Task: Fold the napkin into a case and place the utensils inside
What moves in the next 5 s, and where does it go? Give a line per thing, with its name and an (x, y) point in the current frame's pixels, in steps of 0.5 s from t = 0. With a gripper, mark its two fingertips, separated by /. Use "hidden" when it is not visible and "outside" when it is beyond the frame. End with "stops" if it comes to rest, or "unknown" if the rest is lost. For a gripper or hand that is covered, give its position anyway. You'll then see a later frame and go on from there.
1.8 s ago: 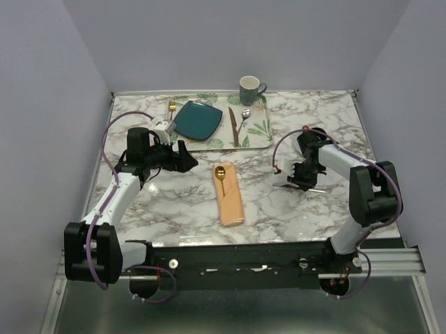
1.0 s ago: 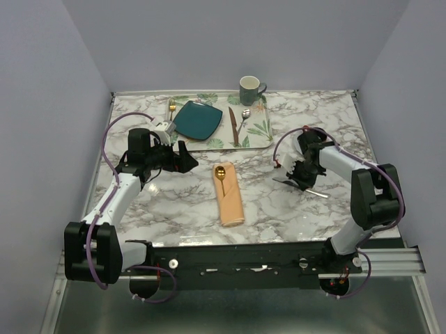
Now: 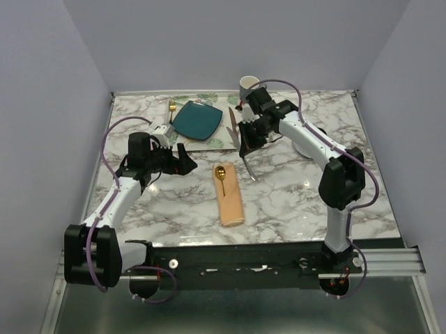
silver table knife: (241, 153) (229, 157) (225, 157) (226, 162) (228, 166) (229, 170) (231, 178) (232, 183) (233, 186) stops
robot's left gripper: (180, 162)/(197, 164) (179, 165)/(195, 167) (177, 166)/(194, 167) (175, 168)/(192, 169) (175, 170)/(192, 172) (175, 172)/(192, 174) (175, 172)/(191, 174) (175, 173)/(191, 175) (175, 172)/(192, 174) (187, 162)/(201, 168) (208, 141)/(208, 141)
robot's right gripper: (243, 155)/(243, 155) (230, 157)/(230, 157) (223, 152)/(223, 152) (226, 163)/(226, 163) (228, 166)/(228, 166) (231, 172)/(231, 172) (232, 177)/(232, 177) (233, 185)/(233, 185) (231, 182)/(235, 182) (241, 156)/(243, 155) (239, 169)/(242, 169)

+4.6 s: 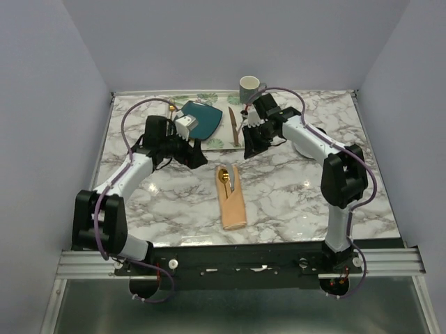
robot's left gripper: (194, 152)/(207, 161) (210, 140)/(210, 140) (220, 154)/(220, 154) (225, 158)/(225, 158) (226, 160)/(226, 160) (229, 163)/(229, 163) (229, 166)/(229, 166) (229, 168)/(229, 168) (230, 170)/(230, 170) (222, 149)/(223, 151) (190, 124)/(204, 139)
robot's right gripper: (245, 158)/(248, 157) (238, 172)/(241, 172) (237, 174)/(239, 174) (238, 175)/(239, 175) (238, 175)/(239, 175) (238, 175)/(238, 175) (238, 175)/(238, 175) (238, 175)/(238, 175) (238, 175)/(238, 175) (237, 174)/(238, 174) (249, 149)/(257, 145)

